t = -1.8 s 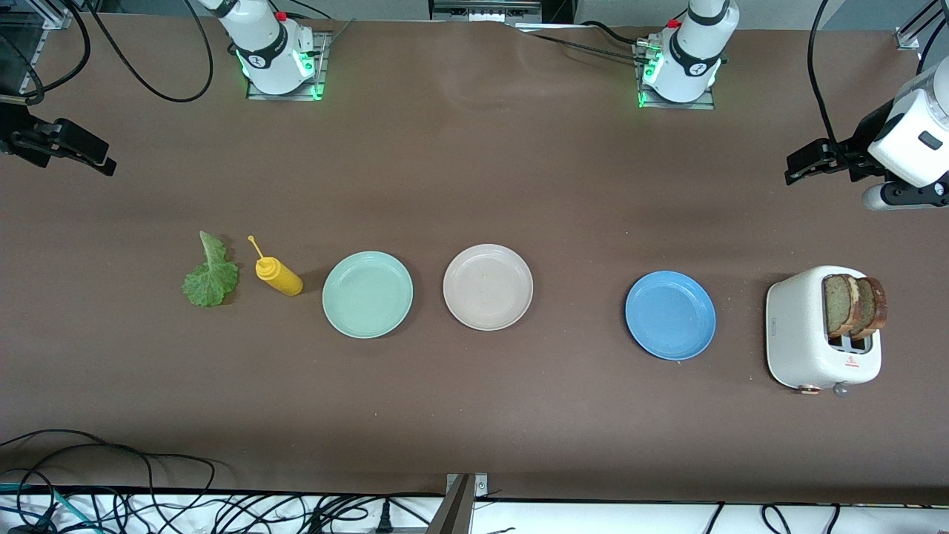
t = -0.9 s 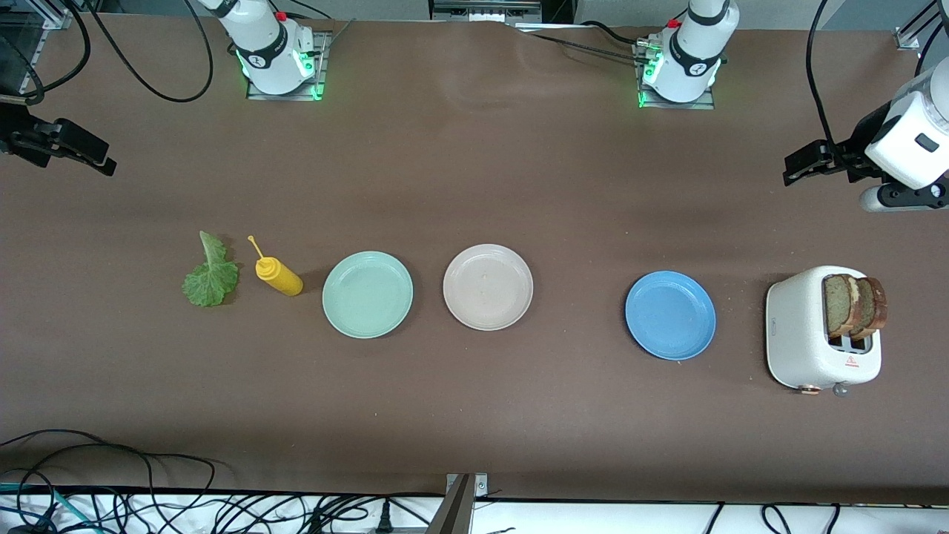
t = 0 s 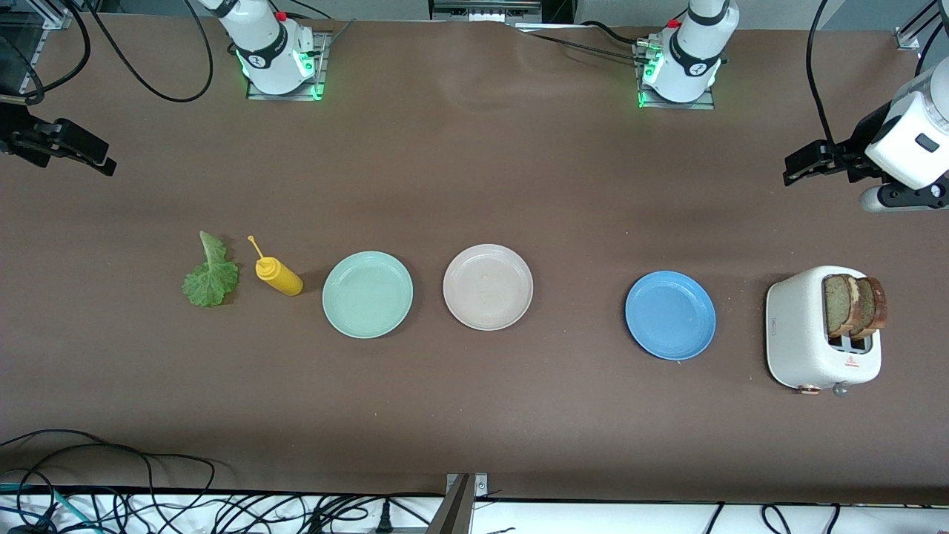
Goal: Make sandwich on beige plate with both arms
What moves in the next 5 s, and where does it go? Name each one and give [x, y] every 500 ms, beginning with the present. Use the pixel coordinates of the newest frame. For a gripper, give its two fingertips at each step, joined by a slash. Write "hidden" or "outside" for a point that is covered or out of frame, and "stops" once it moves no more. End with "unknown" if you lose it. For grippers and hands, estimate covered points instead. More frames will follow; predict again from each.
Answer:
robot's left gripper: [787, 179]/[847, 176] [787, 179]/[847, 176] [787, 179]/[847, 176] [787, 179]/[847, 176] [787, 179]/[847, 176] [787, 179]/[847, 176] [787, 179]/[847, 176] [787, 179]/[847, 176] [802, 195]/[863, 192] [834, 265]/[893, 267] [831, 299]/[886, 304]

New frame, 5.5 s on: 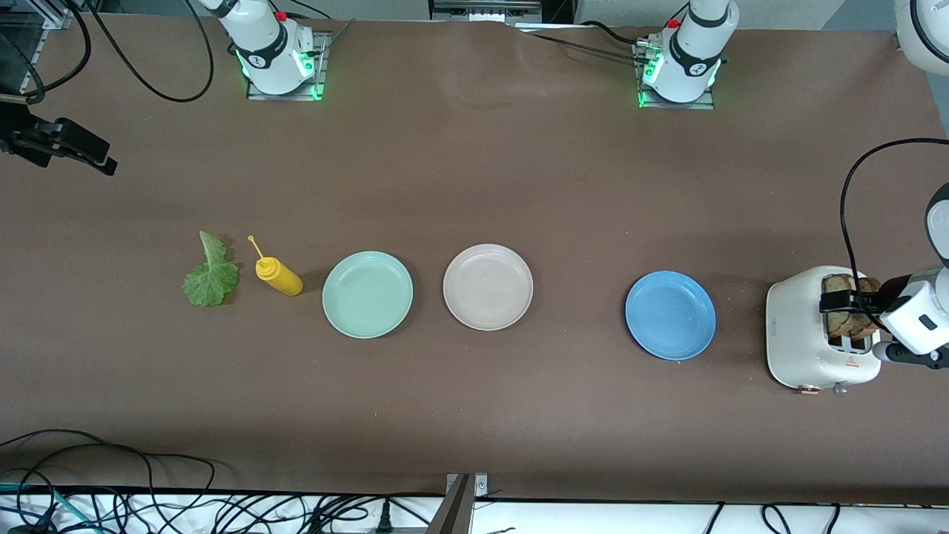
robot's left gripper: [823, 307]/[876, 312] [822, 308]/[873, 313] [821, 314]/[873, 319] [820, 315]/[870, 320] [815, 315]/[864, 320] [808, 314]/[850, 318] [823, 313]/[841, 316] [832, 313]/[838, 314] [841, 309]/[847, 310] [863, 304]/[870, 305] [864, 297]/[871, 298]

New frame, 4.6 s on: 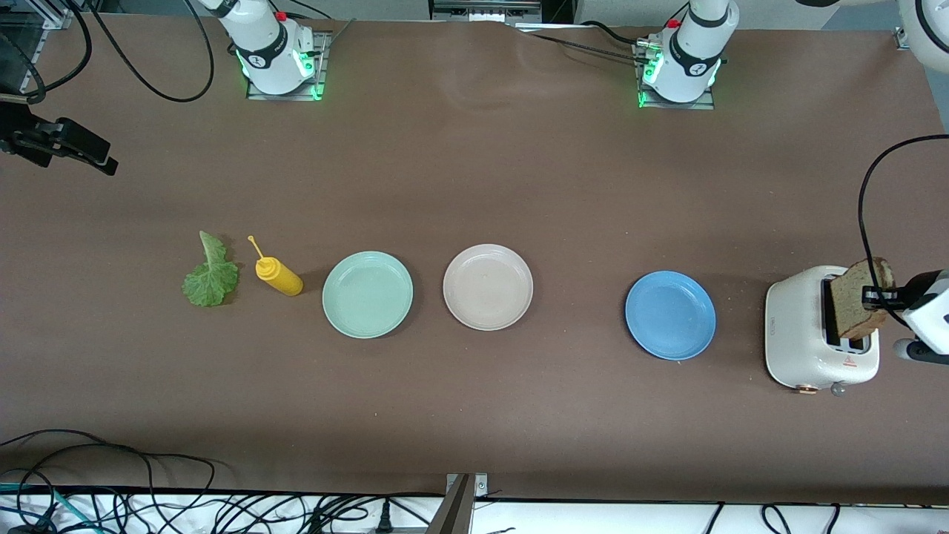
slice of bread: [860, 297] [832, 294] [791, 294] [714, 299] [637, 305] [572, 302] [526, 281] [500, 278] [488, 276] [481, 276] [488, 279]
robot's left gripper: [867, 303]/[873, 303] [860, 298]/[867, 299] [804, 297]/[809, 297] [708, 290]/[712, 290] [638, 318]/[641, 317] [584, 308]/[587, 307] [536, 288]/[539, 286] [506, 284]/[509, 283] [496, 279]/[499, 278] [486, 279]/[490, 278] [485, 286]/[505, 280]

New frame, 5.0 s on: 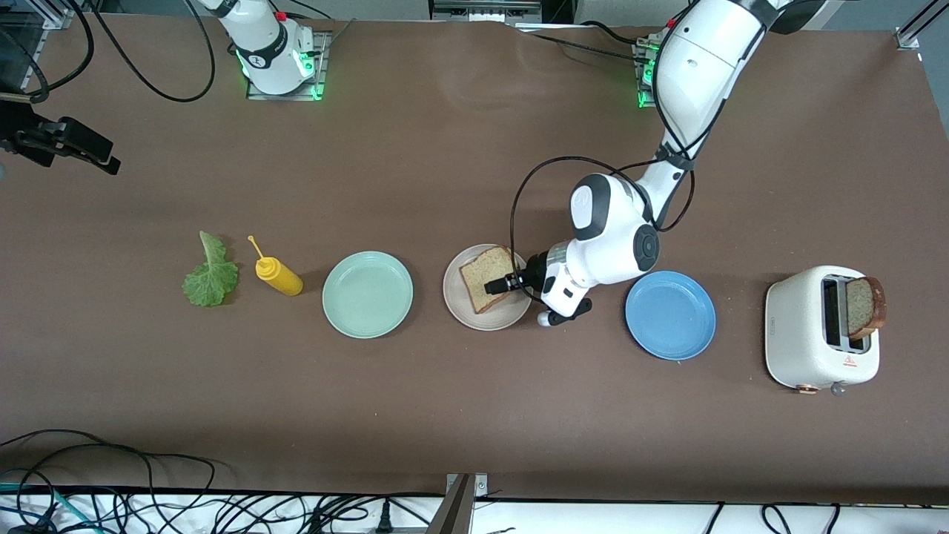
green lettuce leaf: [211, 273] [211, 273] [211, 273] [211, 273] [211, 273] [211, 273] [211, 273] [211, 273] [206, 277] [199, 283] [198, 289]
robot's left gripper: [486, 287]/[508, 280] [502, 300]/[532, 290] [520, 311]/[552, 303] [568, 313]/[604, 307] [622, 303]/[663, 299] [674, 297]/[717, 291] [732, 300]/[782, 294] [746, 291]/[798, 289] stops
robot's right gripper: [53, 161]/[113, 168] [53, 161]/[114, 168] [54, 162]/[114, 169] [70, 185]/[128, 191] [122, 234]/[172, 238] [154, 251]/[197, 252] [182, 244]/[221, 244] [190, 246]/[225, 247] [206, 247]/[212, 247] [207, 247]/[209, 248] [191, 257]/[193, 257]

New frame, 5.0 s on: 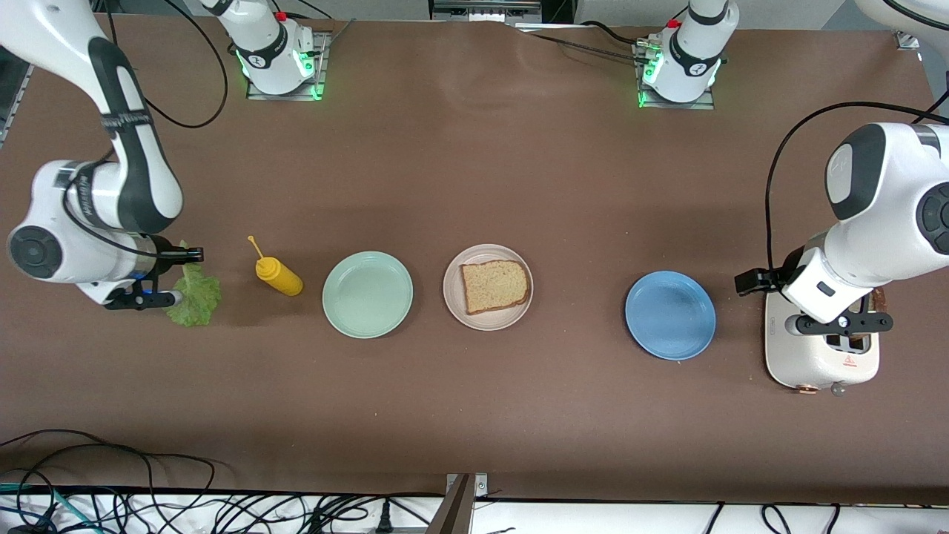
green lettuce leaf: [193, 289] [243, 288] [293, 288] [342, 294] [390, 300] [425, 299] [455, 295] [469, 295] stops
robot's right gripper: [193, 257]/[195, 256] [197, 256]/[199, 256] [305, 246]/[307, 246] [340, 249]/[341, 249] [392, 261]/[394, 261] [463, 284]/[464, 284] [496, 281]/[497, 282] [500, 281]/[501, 282] [498, 279]/[503, 286] [477, 271]/[501, 297] [396, 267]/[431, 291]

